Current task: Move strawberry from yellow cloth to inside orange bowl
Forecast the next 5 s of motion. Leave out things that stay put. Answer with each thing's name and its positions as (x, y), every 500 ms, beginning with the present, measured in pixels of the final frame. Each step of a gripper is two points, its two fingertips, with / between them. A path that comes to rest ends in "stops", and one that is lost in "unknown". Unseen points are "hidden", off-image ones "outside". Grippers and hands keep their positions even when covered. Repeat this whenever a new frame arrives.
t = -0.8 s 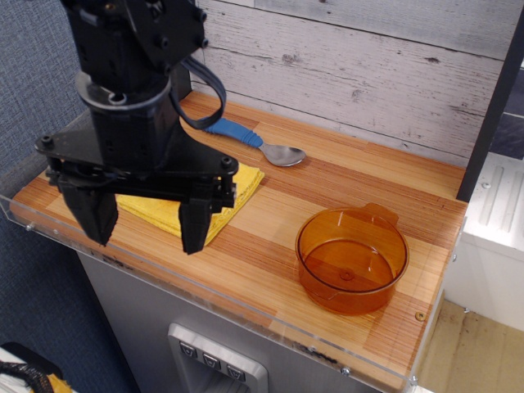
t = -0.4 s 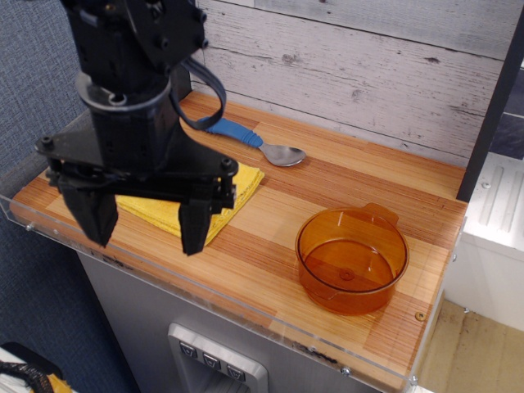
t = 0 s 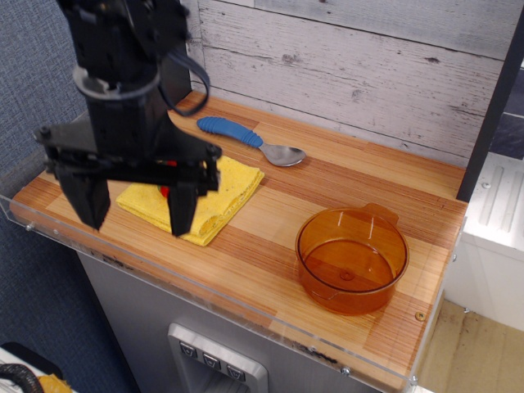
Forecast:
red toy strawberry: (179, 178) (179, 178) (179, 178) (179, 178) (179, 178) (179, 178) (178, 178) (172, 175) (173, 160) (209, 164) (260, 190)
black robot gripper: (96, 228)/(179, 235) (108, 199)/(184, 206) (121, 169)/(189, 176) (132, 157)/(193, 166) (138, 160)/(193, 174) (142, 172)/(194, 188) (147, 180)/(193, 194) (144, 180)/(189, 193) (144, 165)/(193, 179) (179, 168)/(231, 185) (228, 194)/(283, 213)

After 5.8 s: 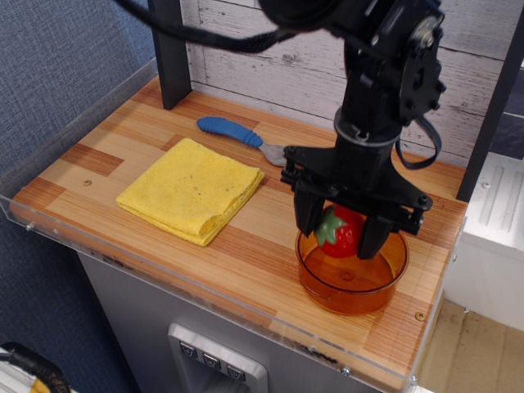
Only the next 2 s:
red toy strawberry: (341, 233) (340, 240) (339, 247) (334, 248) (332, 248)
black robot gripper: (306, 235)/(365, 258) (306, 243)/(364, 265) (305, 251)/(363, 272) (297, 236)/(367, 260) (250, 192)/(324, 214)

